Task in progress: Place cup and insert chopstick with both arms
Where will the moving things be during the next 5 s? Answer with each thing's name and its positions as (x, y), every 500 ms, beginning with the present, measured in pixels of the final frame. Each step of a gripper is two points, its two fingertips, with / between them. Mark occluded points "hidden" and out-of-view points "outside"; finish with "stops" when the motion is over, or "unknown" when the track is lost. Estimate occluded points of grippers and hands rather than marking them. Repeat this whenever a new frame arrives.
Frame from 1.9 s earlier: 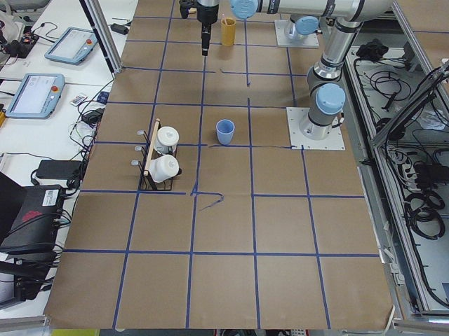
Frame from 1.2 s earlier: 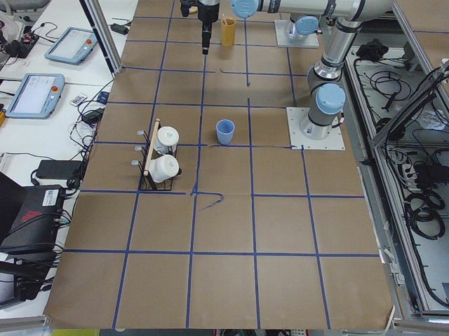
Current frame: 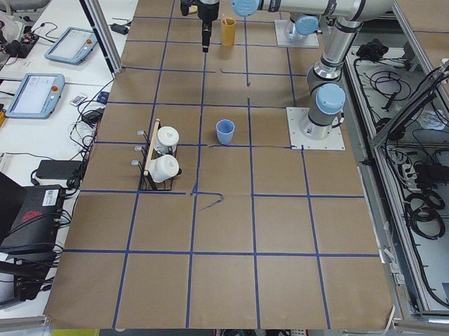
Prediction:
light blue cup: (225, 132) (225, 132) (225, 132) (225, 132) (225, 132) (225, 132) (225, 132) (226, 126) (227, 107) (229, 87) (230, 72)
robot's left gripper: (206, 53)/(207, 39) (206, 53)/(206, 39) (207, 54)/(208, 40) (208, 86)/(210, 71) (215, 124)/(219, 108) (219, 133)/(222, 117) (222, 141)/(224, 125) (226, 142)/(227, 131) (225, 132)/(225, 131) (228, 101)/(228, 100) (231, 72)/(231, 71)
robot's right gripper: outside outside outside outside outside (216, 9)/(222, 1) (206, 12)/(218, 7) (208, 17)/(222, 13) (211, 21)/(225, 17) (220, 24)/(229, 21) (223, 24)/(228, 22)

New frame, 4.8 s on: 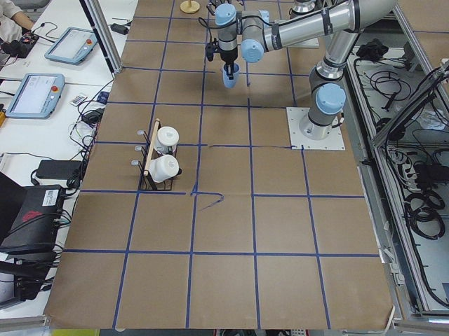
light blue cup: (230, 76) (231, 65) stops
robot's left gripper: (231, 81)/(231, 80) (231, 66)/(231, 66) (233, 66)/(233, 65) (234, 67)/(234, 67) (234, 68)/(234, 67) (231, 66)/(231, 61) (220, 61)/(221, 49) (210, 62)/(212, 49) stops
robot's right gripper: (221, 24)/(229, 21) (224, 23)/(225, 23) (224, 18)/(225, 17) (224, 8)/(225, 7) outside outside outside outside (218, 0)/(219, 0) (223, 13)/(224, 13) (226, 19)/(227, 19)

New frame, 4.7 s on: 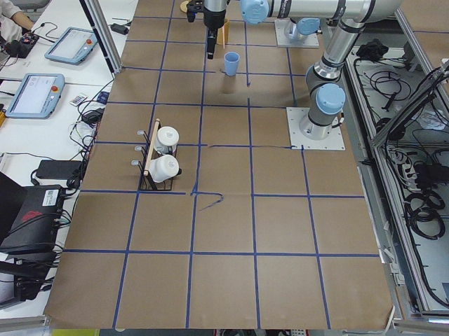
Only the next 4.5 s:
pink chopstick: (224, 32) (226, 38) (226, 42) (227, 47) (227, 50) stops
robot's right gripper: (224, 16)/(225, 16) (227, 21)/(228, 21) (229, 24)/(230, 24) (230, 26)/(232, 26) (220, 22)/(235, 20) (209, 5)/(225, 3) outside outside outside outside

